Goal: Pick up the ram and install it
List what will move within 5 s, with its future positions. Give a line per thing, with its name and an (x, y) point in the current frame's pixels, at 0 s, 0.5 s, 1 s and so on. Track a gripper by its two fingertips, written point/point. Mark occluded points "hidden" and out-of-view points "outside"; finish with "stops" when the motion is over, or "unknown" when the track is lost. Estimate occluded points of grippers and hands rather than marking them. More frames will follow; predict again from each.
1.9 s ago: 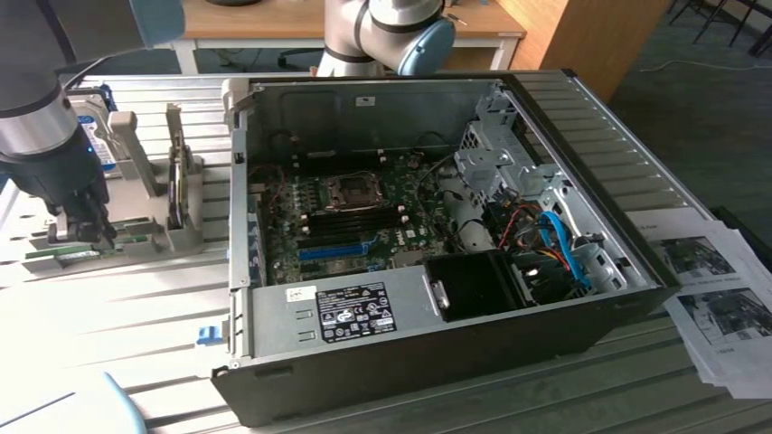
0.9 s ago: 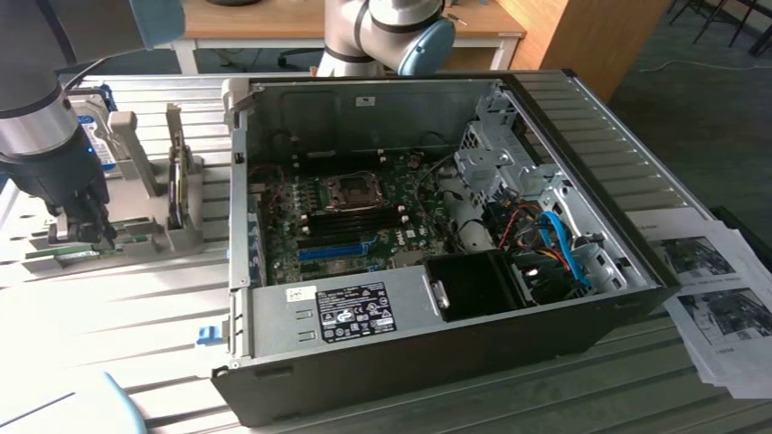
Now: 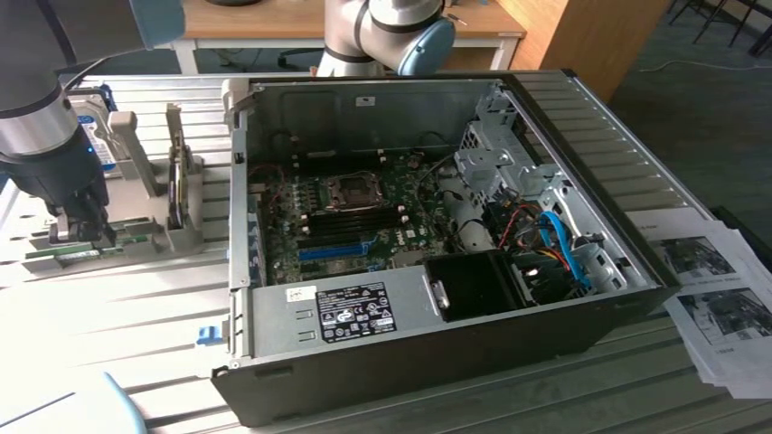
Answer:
green RAM stick: (89, 250) (89, 250) (89, 249) (88, 248) (87, 247) (85, 245) (83, 242) (79, 236) (74, 230) (69, 224) (63, 217)
robot gripper: (105, 247)/(106, 244) (105, 247)/(106, 244) (105, 247)/(106, 244) (105, 247)/(106, 244) (103, 245)/(104, 242) (101, 244)/(103, 240) (99, 241)/(101, 237) (95, 235)/(97, 231) (90, 228)/(92, 225) (86, 221)/(88, 218) (80, 213)/(82, 209)

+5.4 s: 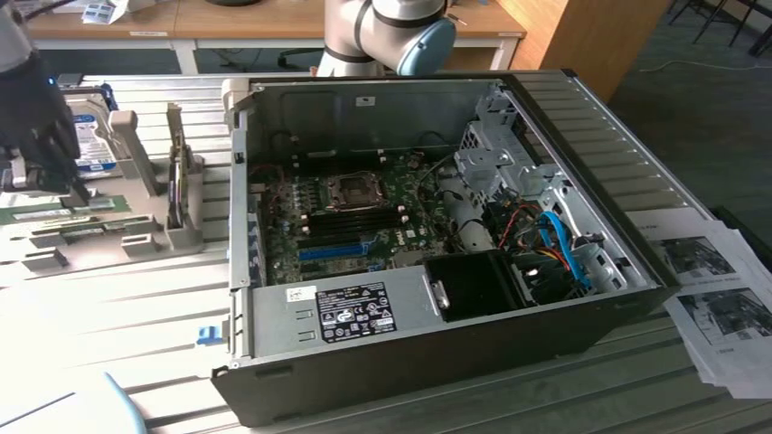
green RAM stick: (59, 210) (53, 201) (47, 192) (41, 184) (35, 175) (29, 166) (24, 158) (20, 151) (17, 147) stops
robot gripper: (75, 206)/(77, 203) (69, 198)/(71, 194) (63, 189)/(65, 186) (57, 180)/(59, 176) (50, 171)/(52, 167) (44, 162)/(46, 159) (38, 153)/(41, 149) (34, 146)/(36, 142) (30, 141)/(32, 137) stops

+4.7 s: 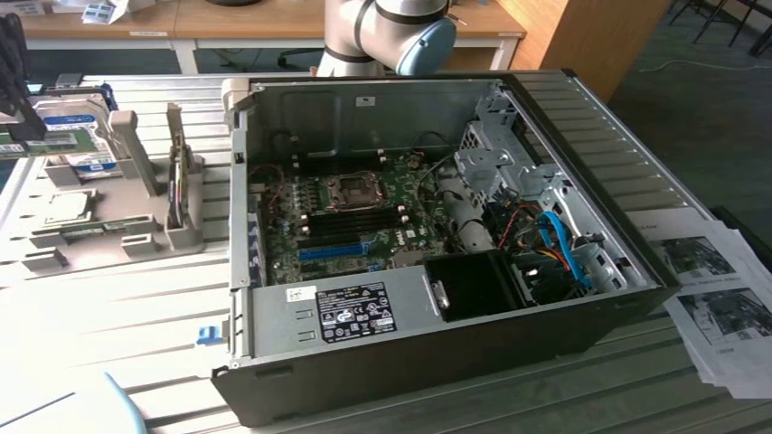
green RAM stick: (16, 146) (16, 143) (16, 143) (17, 143) (20, 142) (27, 142) (35, 142) (43, 141) (52, 141) (62, 140) (72, 140)
robot gripper: (29, 140)/(31, 136) (28, 137)/(30, 134) (28, 137)/(30, 134) (30, 137)/(32, 134) (33, 137)/(35, 134) (41, 137)/(44, 133) (50, 136)/(52, 132) (58, 136)/(61, 132) (68, 135)/(70, 131) (80, 135)/(82, 131) (92, 134)/(94, 130)

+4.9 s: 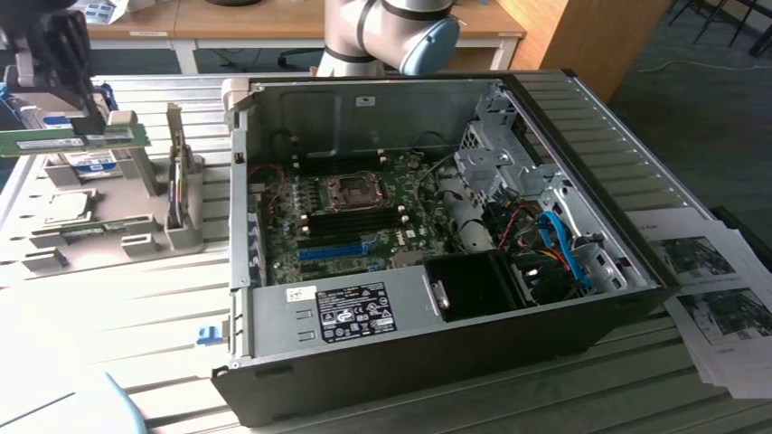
green RAM stick: (70, 140) (81, 139) (92, 138) (105, 138) (118, 137) (130, 136) (142, 135) (153, 135) (164, 134) (177, 133) (190, 133)
robot gripper: (89, 134)/(92, 130) (102, 134)/(105, 130) (115, 134)/(117, 130) (127, 133)/(129, 129) (139, 132)/(141, 128) (151, 131)/(153, 128) (163, 131)/(165, 127) (175, 130)/(177, 126) (187, 129)/(189, 126) (200, 129)/(202, 125) (212, 128)/(214, 124)

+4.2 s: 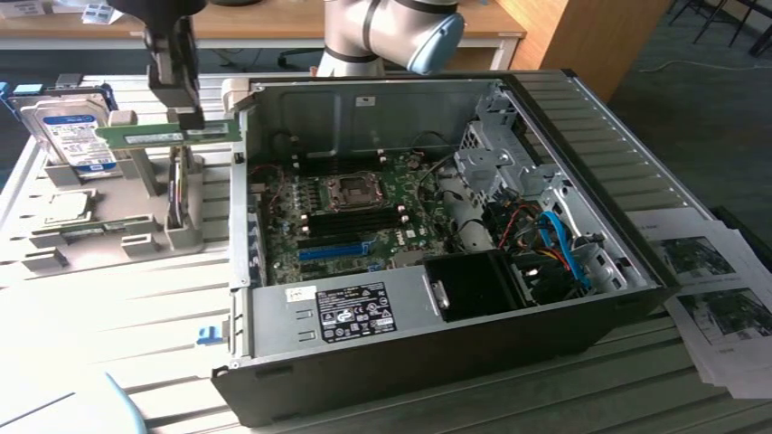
green RAM stick: (169, 134) (182, 133) (195, 133) (209, 132) (222, 132) (234, 131) (246, 130) (258, 129) (270, 129) (282, 128) (293, 128)
robot gripper: (192, 129)/(194, 125) (205, 128)/(207, 125) (218, 128)/(219, 124) (231, 127)/(232, 124) (243, 127)/(245, 123) (256, 126)/(257, 123) (268, 126)/(269, 122) (280, 125)/(281, 122) (292, 125)/(293, 121) (304, 124)/(305, 120) (316, 123)/(317, 120)

